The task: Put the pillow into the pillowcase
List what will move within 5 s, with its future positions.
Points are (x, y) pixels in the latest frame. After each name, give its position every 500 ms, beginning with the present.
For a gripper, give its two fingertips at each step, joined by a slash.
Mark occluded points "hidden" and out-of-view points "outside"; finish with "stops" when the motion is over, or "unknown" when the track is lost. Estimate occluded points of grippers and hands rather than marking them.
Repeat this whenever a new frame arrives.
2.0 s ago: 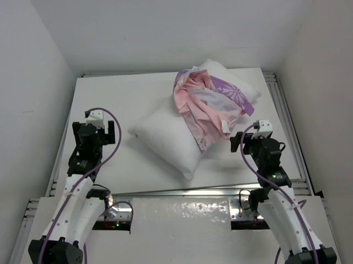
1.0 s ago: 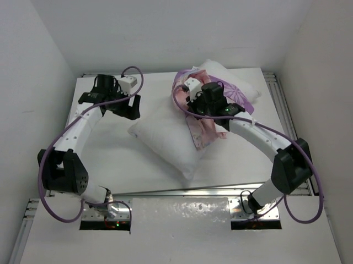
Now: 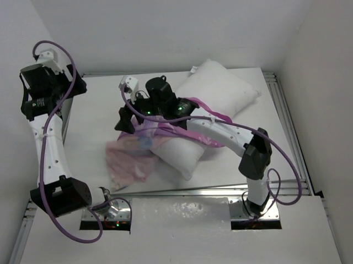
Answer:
white pillow: (194, 118) (194, 118) (194, 118) (194, 118) (194, 118) (194, 118) (194, 118) (194, 118) (194, 118) (195, 119) (196, 130)
pink and purple pillowcase: (157, 140) (158, 138) (157, 136) (156, 134) (154, 108) (143, 97) (125, 125) (123, 125) (123, 125) (125, 123) (116, 105)
robot's left gripper: (67, 87)/(86, 83) (125, 129)/(134, 139) (123, 148)/(125, 151) (118, 125)/(118, 125) (96, 85)/(97, 85) (106, 98)/(107, 98) (99, 131)/(100, 131) (76, 130)/(87, 129) (126, 96)/(139, 113) (138, 112)/(139, 112) (103, 70)/(112, 70)
robot's right gripper: (115, 128)/(123, 110) (176, 126)/(187, 111) (181, 134)/(182, 133) (185, 119)/(185, 118) (182, 85)/(182, 85) (137, 28)/(144, 25) (150, 82)/(167, 70) (188, 113)/(205, 100) (195, 117)/(214, 112) (199, 119)/(199, 118) (202, 142)/(209, 138)

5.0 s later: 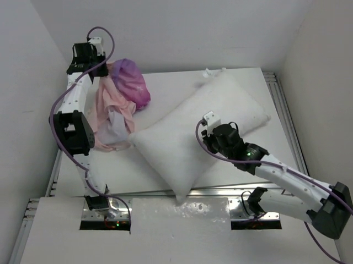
white pillow: (196, 130) (195, 131) (195, 131) (194, 131) (184, 129) (180, 126) (182, 123) (182, 123) (181, 125) (176, 132) (169, 133)
pink and purple pillowcase: (116, 104) (116, 111) (116, 111) (116, 110) (117, 111) (117, 111) (116, 112) (116, 112) (116, 111) (118, 108) (115, 105)
robot's left gripper: (105, 71)/(109, 71) (102, 78)/(106, 79) (102, 103)/(111, 108) (110, 104)/(111, 104) (117, 92)/(118, 93) (115, 101)/(124, 108) (98, 113)/(107, 117) (106, 123)/(110, 125) (104, 119)/(104, 119) (100, 107)/(101, 107) (98, 110)/(99, 111)
robot's right gripper: (204, 141)/(207, 138) (167, 101)/(179, 83) (156, 128)/(160, 112) (159, 133)/(159, 133) (160, 126)/(161, 126) (149, 105)/(149, 105) (157, 101)/(157, 101) (158, 101)/(158, 101) (157, 103)/(157, 102) (145, 119)/(146, 118) (133, 119)/(134, 119)

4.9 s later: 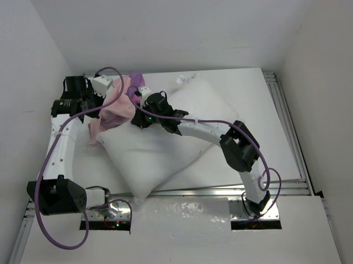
white pillow: (168, 134) (177, 120) (180, 120) (180, 120) (182, 118) (184, 115) (187, 111) (184, 108) (179, 102) (178, 104) (175, 107)
pink and purple pillowcase: (115, 106) (115, 96) (115, 96) (116, 95) (116, 93) (117, 90) (117, 89) (111, 93) (103, 99) (103, 109) (103, 113)
robot's left gripper: (99, 110)/(100, 110) (104, 118)/(104, 118) (107, 116)/(122, 121) (99, 124)/(113, 128) (101, 130)/(114, 133) (112, 125)/(113, 125) (110, 119)/(110, 119) (120, 123)/(121, 124) (131, 125)/(131, 125) (116, 117)/(128, 125) (106, 101)/(118, 102)
robot's right gripper: (133, 120)/(134, 120) (153, 90)/(153, 90) (151, 94)/(167, 85) (146, 139)/(150, 118) (142, 143)/(145, 123) (146, 121)/(146, 121) (155, 105)/(155, 104) (149, 105)/(149, 105) (141, 106)/(141, 106) (146, 131)/(147, 131) (146, 133)/(147, 132)

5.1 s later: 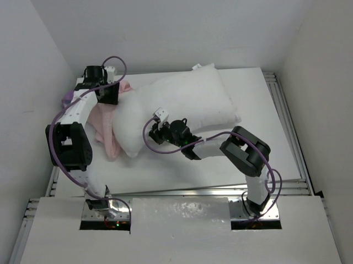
white pillow: (174, 108) (174, 109) (173, 109) (173, 110) (176, 116) (179, 121) (180, 121) (181, 121) (181, 121) (179, 119) (177, 105)
pink and purple pillowcase: (103, 114) (103, 113) (103, 113) (104, 111) (111, 110) (117, 108) (122, 103) (123, 101) (120, 98) (117, 95) (114, 90)
robot's left gripper: (108, 100)/(118, 102) (116, 96)/(116, 96) (118, 92)/(119, 92) (125, 92)/(126, 93) (146, 103)/(147, 104) (148, 106)/(149, 107) (118, 87)/(135, 95) (106, 127)/(111, 129) (108, 133)/(117, 136) (115, 133)/(116, 133) (114, 117)/(114, 117)
robot's right gripper: (146, 133)/(147, 132) (140, 139)/(148, 124) (137, 81)/(146, 67) (145, 101)/(145, 100) (152, 108)/(152, 108) (160, 93)/(160, 93) (163, 94)/(177, 88) (153, 123)/(159, 106) (153, 151)/(154, 131) (143, 142)/(145, 128) (141, 104)/(141, 104)

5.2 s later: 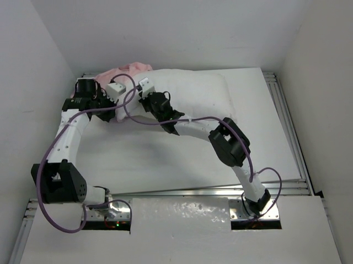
white pillow: (176, 100) (176, 91) (175, 92) (174, 95) (174, 95) (174, 96) (174, 97) (174, 97) (169, 110) (165, 120) (163, 126)
pink and purple pillowcase: (113, 88) (111, 96) (108, 100) (108, 103) (107, 103) (107, 103) (107, 103) (107, 104) (109, 99) (113, 90) (115, 84)
robot's left gripper: (116, 115)/(116, 116) (132, 110)/(132, 111) (140, 115)/(141, 115) (142, 119)/(143, 119) (147, 114)/(147, 114) (135, 119)/(146, 125) (132, 89)/(147, 101) (125, 73)/(139, 77) (137, 84)/(138, 85) stops
robot's right gripper: (143, 95)/(143, 95) (144, 92)/(145, 92) (144, 101)/(144, 101) (144, 111)/(144, 111) (143, 107)/(143, 107) (146, 130)/(157, 124) (177, 96)/(192, 91) (203, 83)/(219, 85) (206, 106)/(207, 106) (178, 141)/(189, 129) (158, 78)/(171, 67)

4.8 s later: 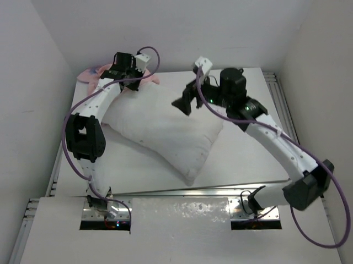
white pillow: (163, 126) (163, 125) (165, 133) (169, 137) (171, 137) (170, 136) (169, 136) (169, 136) (169, 136) (167, 136) (168, 128)
pink and purple pillowcase: (115, 84) (115, 84) (122, 85) (139, 84) (140, 83) (138, 83) (139, 83) (140, 82) (140, 82) (140, 82) (136, 82)
robot's left gripper: (139, 85)/(140, 86) (140, 83)/(141, 84) (147, 88)/(148, 88) (158, 99)/(158, 99) (147, 87)/(161, 97) (98, 104)/(100, 104) (94, 110)/(103, 112) (104, 116)/(109, 117) (100, 110)/(110, 113) (107, 109)/(108, 109) (117, 109)/(118, 109)
robot's right gripper: (173, 103)/(185, 87) (156, 93)/(166, 88) (158, 102)/(158, 101) (173, 94)/(174, 94) (179, 93)/(192, 93) (160, 89)/(169, 82) (132, 133)/(142, 115) (131, 130)/(140, 112) (132, 129)/(141, 111) (129, 128)/(137, 113) (133, 106)/(134, 106)

